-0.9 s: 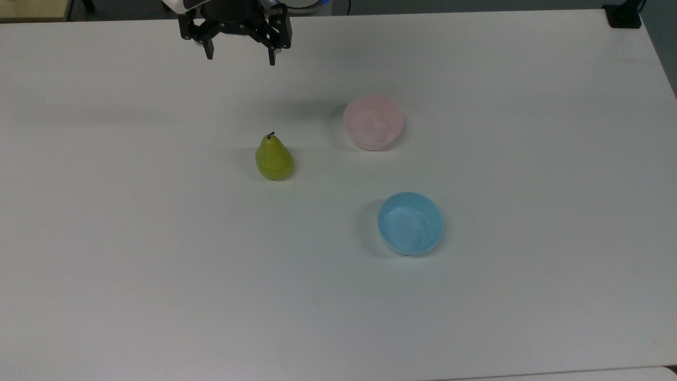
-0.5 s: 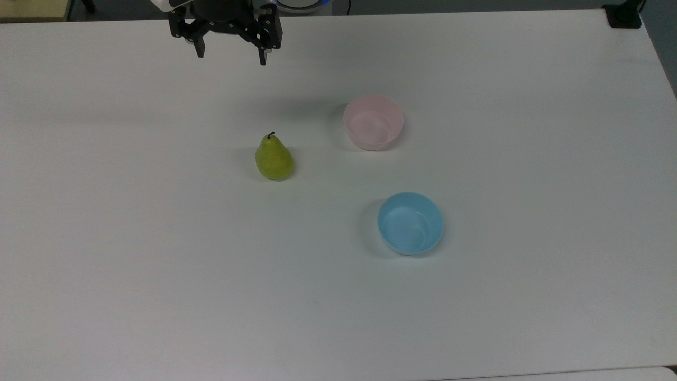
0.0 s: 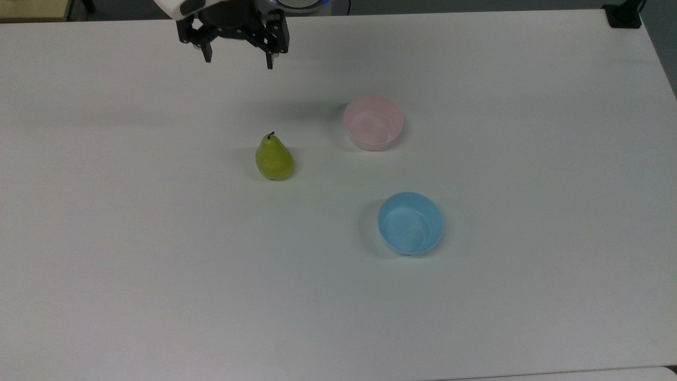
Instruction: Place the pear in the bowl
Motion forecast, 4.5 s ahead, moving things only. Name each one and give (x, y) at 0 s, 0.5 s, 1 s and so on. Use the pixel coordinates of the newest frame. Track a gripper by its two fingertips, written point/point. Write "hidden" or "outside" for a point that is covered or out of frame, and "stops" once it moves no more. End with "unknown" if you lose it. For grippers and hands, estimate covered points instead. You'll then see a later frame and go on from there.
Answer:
green pear: (275, 159) (275, 159) (275, 159) (275, 159) (273, 148) (343, 114) (381, 108) (379, 120) stops
gripper: (214, 58)/(269, 64) (249, 98)/(300, 98) (254, 148)/(300, 144) (260, 161)/(299, 157) (257, 151)/(292, 148) (328, 118)/(361, 110) (370, 114)/(399, 102) (368, 126)/(402, 113) (358, 122)/(401, 111) (282, 93)/(335, 94)

